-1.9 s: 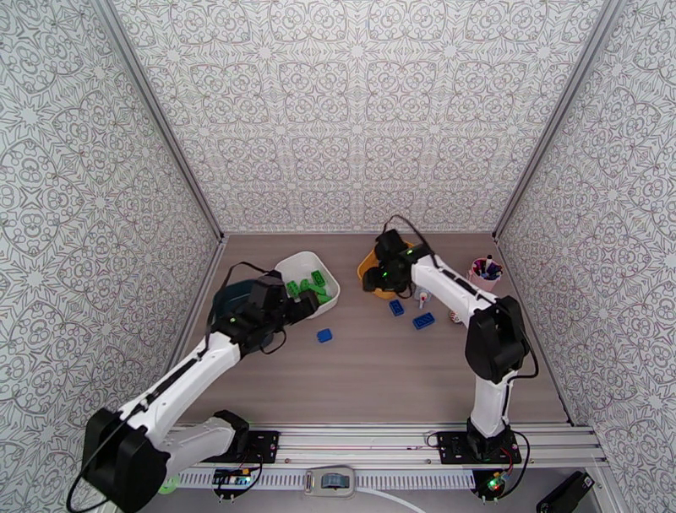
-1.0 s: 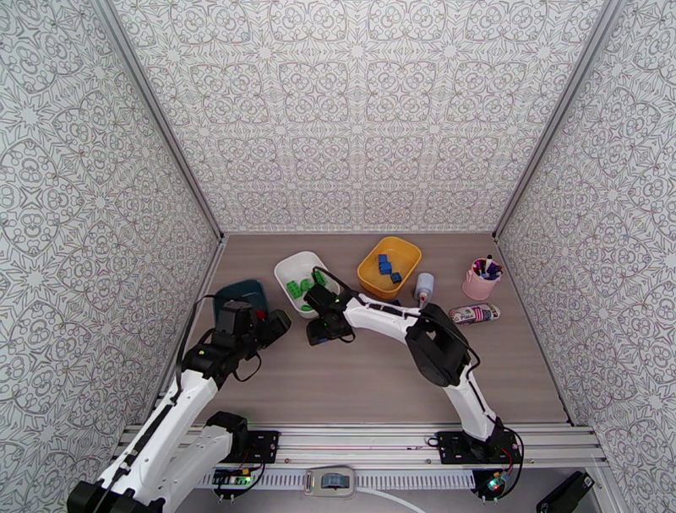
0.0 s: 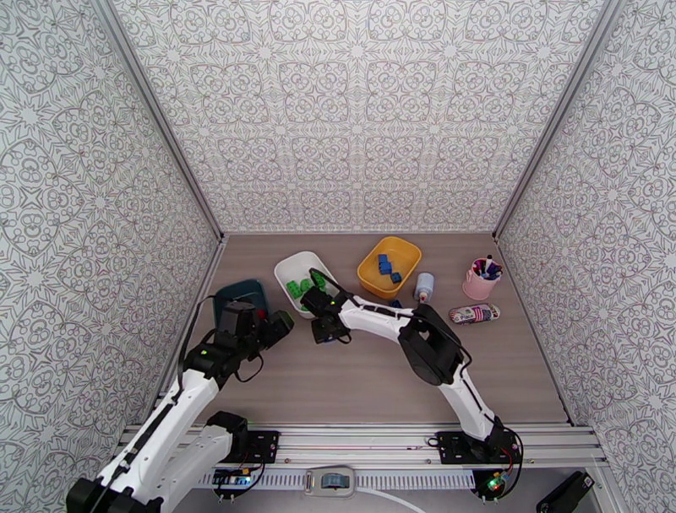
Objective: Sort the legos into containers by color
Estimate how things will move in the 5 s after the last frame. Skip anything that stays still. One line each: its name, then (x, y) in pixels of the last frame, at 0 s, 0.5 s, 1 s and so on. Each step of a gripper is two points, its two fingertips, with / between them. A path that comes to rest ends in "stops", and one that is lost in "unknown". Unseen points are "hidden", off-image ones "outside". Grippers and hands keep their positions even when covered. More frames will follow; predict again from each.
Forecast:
small square blue lego: (327, 336) hidden (387, 263) (386, 265) (386, 265) (386, 265) (386, 265) (386, 265) (386, 265) hidden (386, 265)
medium blue lego brick: (396, 307) (396, 307) (396, 307) (396, 307) (396, 307) (396, 307) (396, 307) hidden hidden (381, 281) (381, 281)
left gripper: (257, 308)/(284, 317) (298, 306)/(323, 317) (344, 269)/(368, 281) (336, 279)/(360, 290) (323, 291)/(348, 303) (319, 294)/(344, 306) (317, 296)/(342, 307) (334, 276)/(358, 288) (347, 260)/(370, 272) (343, 262)/(366, 274) (338, 277)/(362, 288)
right gripper: (321, 338)/(334, 334) (359, 309)/(372, 305) (380, 260)/(394, 256) (386, 277)/(402, 273) (388, 299)/(406, 296) (390, 306)/(405, 303) (391, 309)/(402, 305) (388, 291)/(400, 287) (386, 275)/(398, 271) (387, 275)/(403, 272) (401, 303)/(419, 302)

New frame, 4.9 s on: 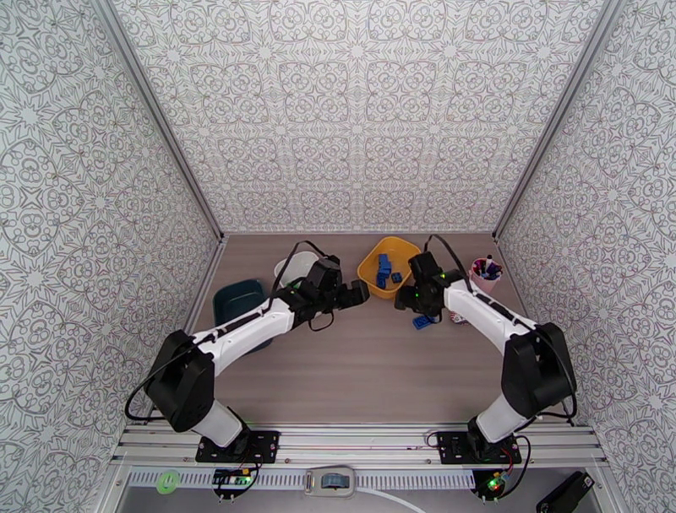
long blue lego brick: (424, 321) (424, 321) (424, 321) (424, 323) hidden hidden (402, 270) stops
left gripper: (339, 275)/(362, 287) (336, 281)/(360, 292) (333, 285)/(358, 297) (332, 286)/(356, 298) (335, 284)/(359, 295) (344, 274)/(367, 286) (314, 279)/(339, 290) (281, 276)/(308, 286) (247, 278)/(277, 283) (233, 286)/(265, 287) (232, 294)/(265, 293)
right gripper: (400, 302)/(418, 300) (406, 307)/(423, 310) (411, 313)/(427, 319) (417, 320)/(430, 324) (422, 316)/(434, 319) (414, 293)/(426, 295) (401, 272)/(415, 273) (406, 270)/(424, 267) (426, 284)/(454, 280) (437, 291)/(472, 290) (441, 293)/(478, 294)

